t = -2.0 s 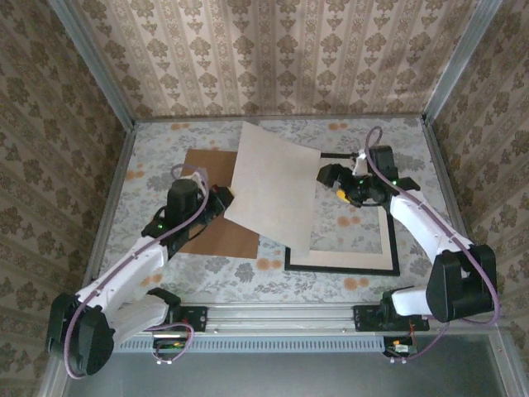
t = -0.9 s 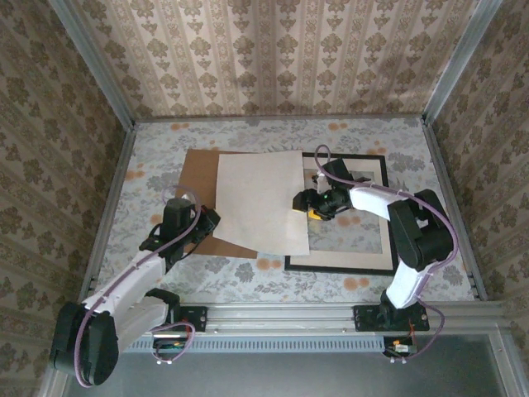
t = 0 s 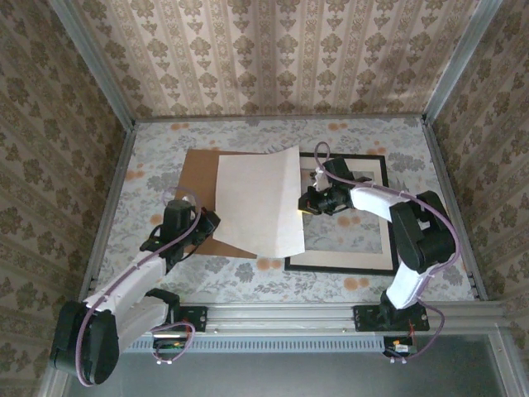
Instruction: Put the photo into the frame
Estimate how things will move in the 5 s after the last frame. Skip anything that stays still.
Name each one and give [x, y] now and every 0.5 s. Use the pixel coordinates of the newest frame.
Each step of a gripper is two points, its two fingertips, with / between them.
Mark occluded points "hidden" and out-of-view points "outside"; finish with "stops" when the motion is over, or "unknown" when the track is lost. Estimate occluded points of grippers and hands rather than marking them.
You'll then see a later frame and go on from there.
white photo sheet: [260, 201] [286, 202] [326, 203] [337, 204] [338, 205] [340, 206] [340, 207] [340, 208] [340, 208] [340, 208] [330, 206]
robot's left gripper: [217, 217]/[217, 217] [211, 224]/[224, 214] [210, 210]/[226, 203] [211, 209]/[227, 203] [212, 206]/[228, 200] [213, 200]/[229, 195] [213, 200]/[229, 195] [213, 200]/[229, 195] [213, 201]/[230, 195] [212, 201]/[230, 196] [199, 202]/[217, 196]
robot's right gripper: [298, 208]/[298, 208] [328, 205]/[328, 205] [369, 206]/[369, 206] [374, 207]/[374, 207] [374, 210]/[374, 210] [378, 209]/[378, 209] [379, 210]/[379, 210] [376, 212]/[376, 212] [370, 209]/[387, 212] [378, 198]/[403, 207] [362, 191]/[382, 203]

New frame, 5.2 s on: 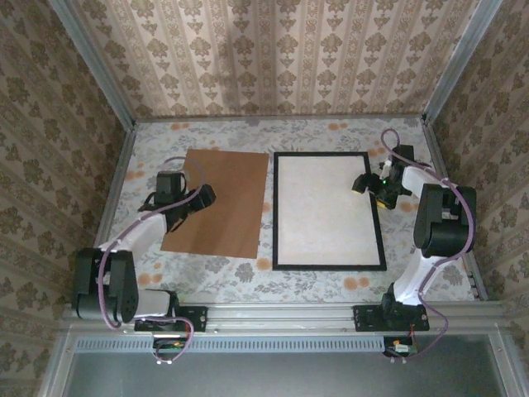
robot's left gripper: [192, 202]/[210, 194] [172, 180]/[191, 171] [166, 184]/[186, 176] [172, 187]/[190, 180] [173, 187]/[190, 180] [178, 188]/[193, 182] [179, 185]/[191, 178] [175, 169]/[184, 160] [172, 177]/[179, 166] [170, 187]/[171, 173] [170, 185]/[172, 172]
robot's right gripper: [356, 191]/[376, 202] [298, 178]/[321, 179] [239, 195]/[261, 197] [245, 202]/[267, 204] [242, 202]/[263, 204] [242, 202]/[263, 204] [243, 199]/[263, 204] [241, 197]/[263, 205] stops

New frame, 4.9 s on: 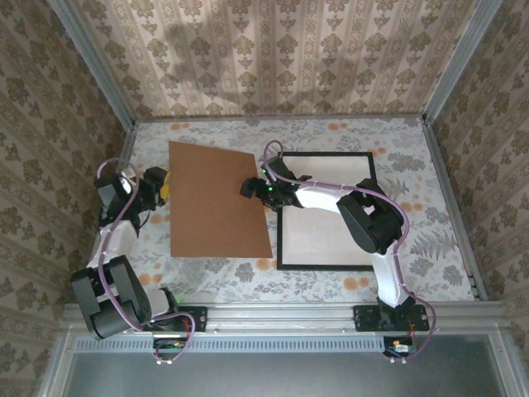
brown backing board: [218, 198] [219, 200] [219, 199] [220, 198] [221, 196] [223, 193] [223, 190] [216, 187] [208, 188] [204, 191] [206, 181]
robot's left gripper: [170, 185]/[171, 172] [170, 190]/[175, 181] [171, 188]/[174, 179] [173, 184]/[174, 174] [174, 185]/[178, 177] [177, 177]/[180, 168] [177, 169]/[180, 157] [182, 166]/[183, 151] [179, 178]/[183, 164] [173, 184]/[176, 179] [171, 174]/[172, 174]
robot's right gripper: [242, 194]/[262, 204] [243, 194]/[262, 204] [243, 193]/[261, 204] [243, 192]/[261, 204] [242, 192]/[261, 204] [241, 189]/[260, 203] [239, 187]/[257, 202] [231, 184]/[247, 199] [223, 188]/[238, 202] [224, 190]/[240, 203] [269, 163]/[291, 170]

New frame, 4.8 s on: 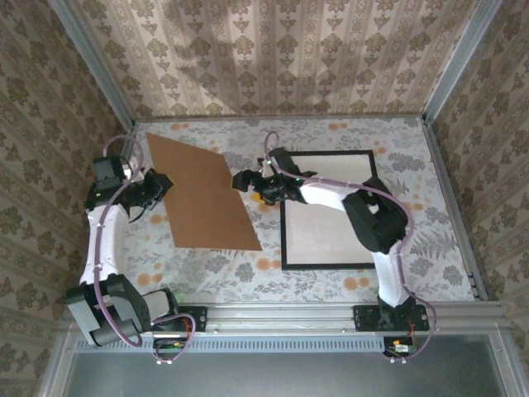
white photo sheet: [333, 204] [333, 204] [330, 205] [307, 206] [278, 207] stops
black picture frame: [333, 204] [333, 204] [330, 205] [307, 206] [278, 207] stops
brown backing board: [203, 192] [210, 165] [215, 150] [223, 159] [246, 177] [272, 192] [277, 196] [278, 196] [279, 198] [279, 201] [279, 203]
robot's left gripper: [172, 184]/[173, 183] [166, 152]/[167, 151] [181, 148]/[181, 148] [183, 151]/[183, 150] [216, 172]/[216, 171] [241, 179]/[241, 179] [245, 183]/[246, 182] [246, 183]/[247, 182] [248, 189]/[248, 188] [245, 197]/[248, 192] [241, 202]/[249, 195]
robot's right gripper: [233, 186]/[252, 197] [364, 156]/[388, 170] [362, 183]/[385, 198] [340, 190]/[362, 203] [319, 183]/[339, 194] [334, 174]/[357, 184] [335, 174]/[357, 184] [334, 175]/[357, 185] [330, 177]/[353, 187] [327, 183]/[349, 192] [324, 187]/[347, 196]

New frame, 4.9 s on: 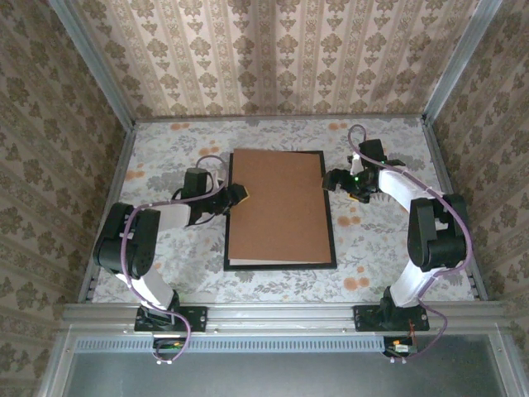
robot's left gripper: [242, 202]/[249, 195] [240, 205]/[251, 198] [234, 207]/[248, 201] [232, 207]/[247, 202] [229, 205]/[244, 201] [219, 195]/[236, 190] [223, 203]/[239, 196] [232, 221]/[247, 214] [227, 209]/[244, 206] [220, 171]/[237, 170] [225, 177]/[241, 179]
robot's right gripper: [325, 187]/[347, 196] [324, 187]/[346, 196] [323, 188]/[346, 196] [323, 188]/[345, 197] [323, 188]/[345, 197] [316, 186]/[339, 194] [306, 185]/[327, 194] [301, 173]/[322, 182] [292, 153]/[314, 160] [332, 186]/[359, 194] [336, 196]/[362, 205]

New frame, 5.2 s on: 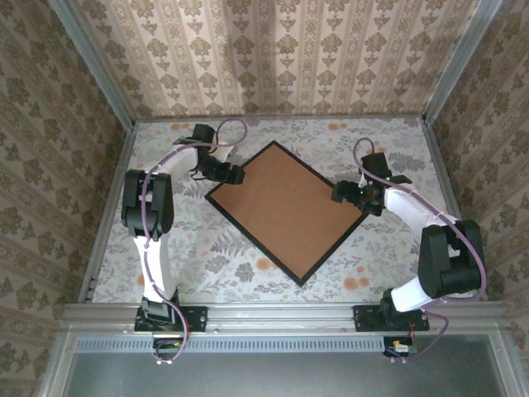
black picture frame: [285, 204] [285, 204] [285, 204] [285, 204] [285, 204] [285, 204] [285, 204] [285, 206] [284, 209] [274, 208] [273, 211]
brown backing board: [285, 204] [285, 204] [285, 204] [285, 204] [285, 204] [285, 204] [285, 204] [285, 206] [284, 209] [274, 208] [273, 211]
robot's left gripper: [227, 178]/[242, 181] [226, 180]/[242, 183] [228, 181]/[243, 184] [229, 182]/[244, 184] [232, 183]/[247, 186] [205, 183]/[223, 179] [194, 200]/[213, 191] [213, 214]/[229, 204] [218, 206]/[233, 196] [222, 180]/[236, 171] [211, 188]/[227, 182]
robot's right gripper: [337, 197]/[363, 206] [337, 197]/[363, 207] [340, 200]/[366, 211] [337, 214]/[361, 227] [336, 215]/[360, 228] [341, 191]/[367, 201] [337, 173]/[363, 181] [319, 180]/[342, 188] [320, 201]/[342, 208] [310, 220]/[330, 226] [314, 214]/[334, 220]

